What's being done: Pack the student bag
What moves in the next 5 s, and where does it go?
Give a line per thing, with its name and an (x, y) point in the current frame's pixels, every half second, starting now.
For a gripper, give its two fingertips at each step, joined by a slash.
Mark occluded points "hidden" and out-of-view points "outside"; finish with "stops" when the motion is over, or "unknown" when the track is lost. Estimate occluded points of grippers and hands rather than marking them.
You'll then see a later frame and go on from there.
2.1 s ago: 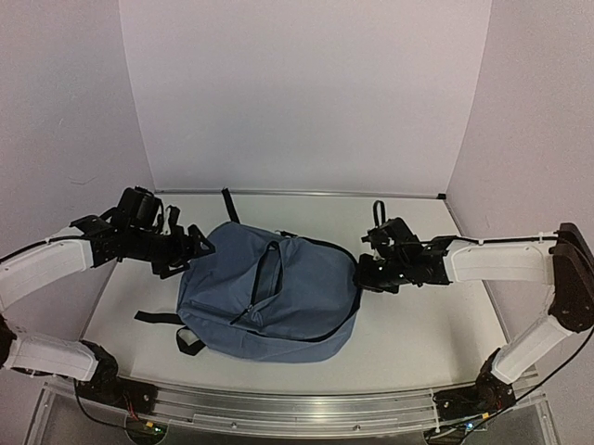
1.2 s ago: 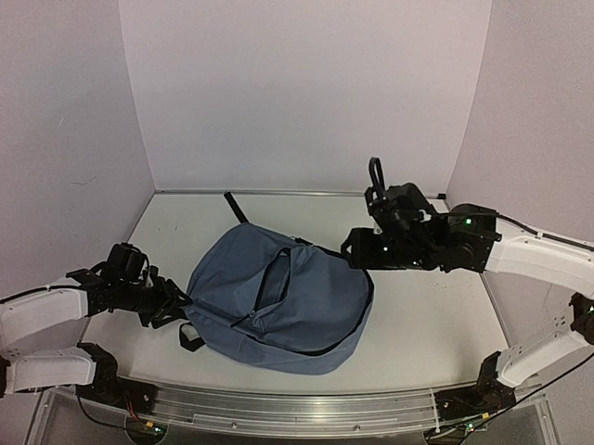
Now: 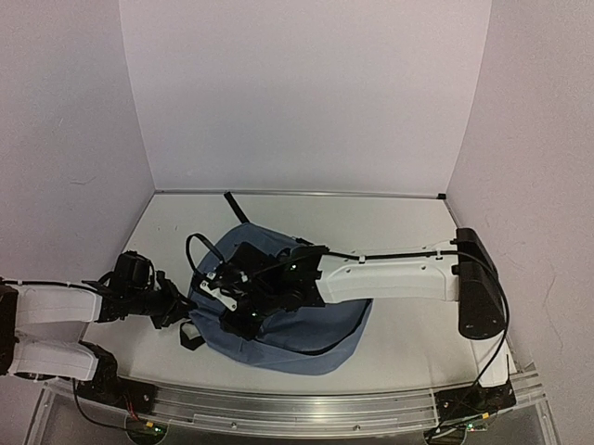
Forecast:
robot's left gripper: (193, 308)/(195, 305) (193, 307)/(194, 305) (192, 306)/(193, 304) (190, 304)/(191, 302) (189, 303)/(190, 302) (190, 303)/(190, 302) (190, 303)/(191, 302) (191, 300)/(192, 299) (190, 298)/(191, 297) (189, 297)/(190, 295) (185, 296)/(190, 288)
robot's right gripper: (223, 329)/(229, 319) (233, 327)/(238, 319) (236, 315)/(236, 315) (226, 303)/(227, 301) (234, 320)/(240, 309) (236, 321)/(242, 306) (238, 313)/(238, 313) (238, 300)/(238, 300) (239, 285)/(239, 285) (248, 277)/(248, 277) (251, 269)/(251, 269)

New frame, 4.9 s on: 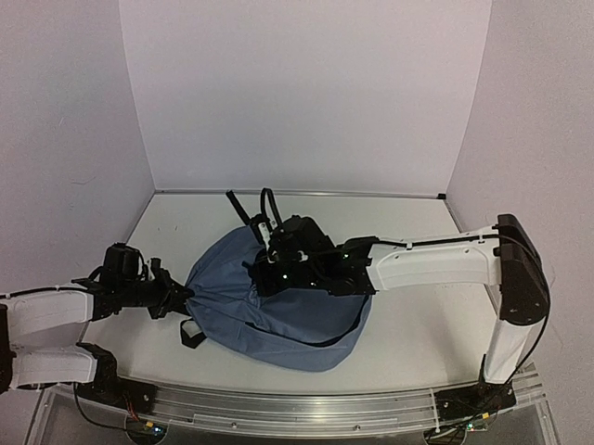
robot's left gripper: (190, 294)/(190, 293) (172, 249)/(187, 236) (224, 267)/(235, 271) (241, 282)/(249, 286) (247, 291)/(255, 295) (256, 292)/(259, 293) (261, 292)/(261, 292) (258, 293)/(258, 293) (257, 296)/(257, 296) (253, 300)/(253, 300) (240, 301)/(248, 304)
robot's right gripper: (252, 271)/(252, 271) (251, 269)/(251, 269) (250, 268)/(250, 268) (251, 268)/(251, 268) (251, 268)/(251, 268) (253, 268)/(253, 268) (257, 266)/(257, 266) (264, 258)/(264, 258) (267, 254)/(267, 254) (278, 244)/(278, 244) (281, 243)/(281, 243)

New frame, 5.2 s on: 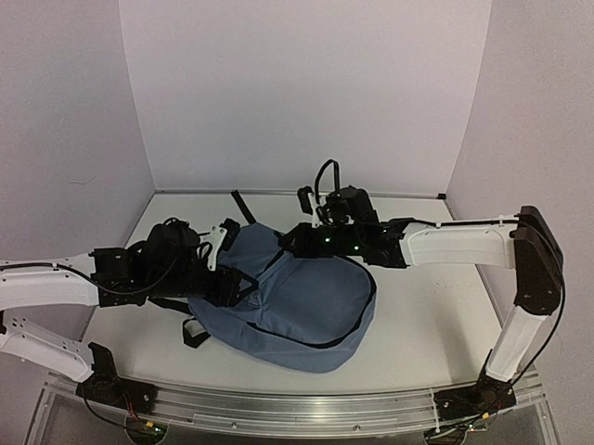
robot's left gripper: (240, 278)/(257, 286) (262, 278)/(282, 288) (265, 295)/(278, 302) (262, 299)/(269, 302) (233, 302)/(245, 306) (225, 305)/(238, 308) (229, 306)/(243, 309) (244, 305)/(259, 309) (252, 296)/(271, 304) (262, 287)/(282, 298) (275, 292)/(276, 292)
robot's right gripper: (281, 242)/(281, 242) (291, 248)/(292, 248) (291, 249)/(301, 250) (266, 259)/(283, 252) (264, 283)/(281, 269) (261, 295)/(278, 278) (277, 289)/(278, 288) (293, 260)/(293, 260) (294, 258)/(294, 258) (291, 255)/(291, 255) (298, 248)/(298, 248)

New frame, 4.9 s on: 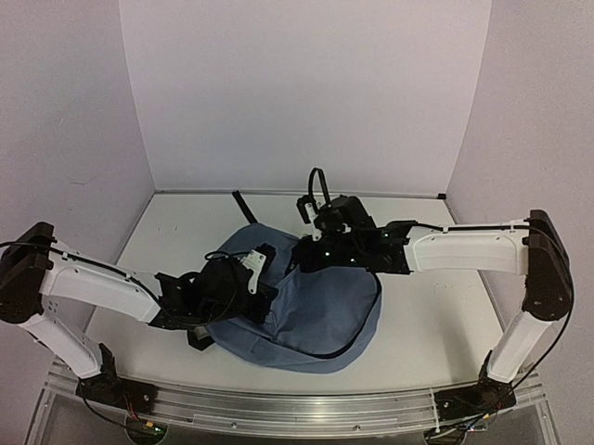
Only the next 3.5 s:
blue backpack: (288, 299) (288, 299) (289, 297) (293, 289) (296, 284) stops
robot's left gripper: (274, 292)/(275, 292) (277, 295)/(277, 295) (276, 297)/(276, 298) (276, 293)/(276, 293) (289, 276)/(297, 276) (246, 252)/(273, 249) (140, 222)/(166, 205) (81, 211)/(113, 198)
robot's right gripper: (295, 251)/(295, 251) (298, 236)/(298, 236) (304, 230)/(304, 230) (303, 227)/(303, 227) (296, 207)/(312, 208) (314, 183)/(346, 187) (404, 202)/(434, 214) (462, 187)/(492, 202)

